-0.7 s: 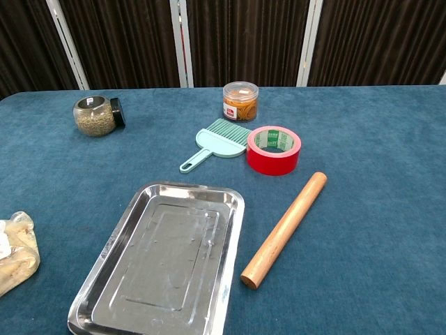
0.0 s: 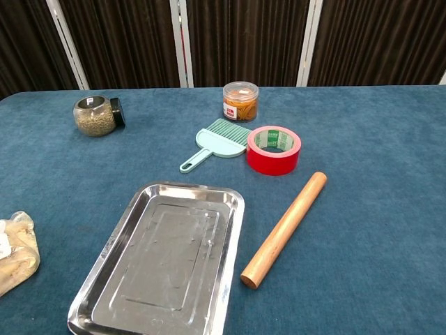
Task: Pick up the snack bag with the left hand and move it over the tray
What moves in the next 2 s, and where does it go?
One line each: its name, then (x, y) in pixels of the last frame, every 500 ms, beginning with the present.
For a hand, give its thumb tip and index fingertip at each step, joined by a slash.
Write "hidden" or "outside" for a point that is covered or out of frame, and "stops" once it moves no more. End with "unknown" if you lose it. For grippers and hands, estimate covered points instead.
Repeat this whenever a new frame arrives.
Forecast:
clear plastic snack bag with pastry: (11, 254) (13, 258) (26, 230) (96, 171) (197, 228)
left robot hand: outside (0, 279)/(10, 227) outside (62, 185)/(81, 112) (86, 192)/(117, 93)

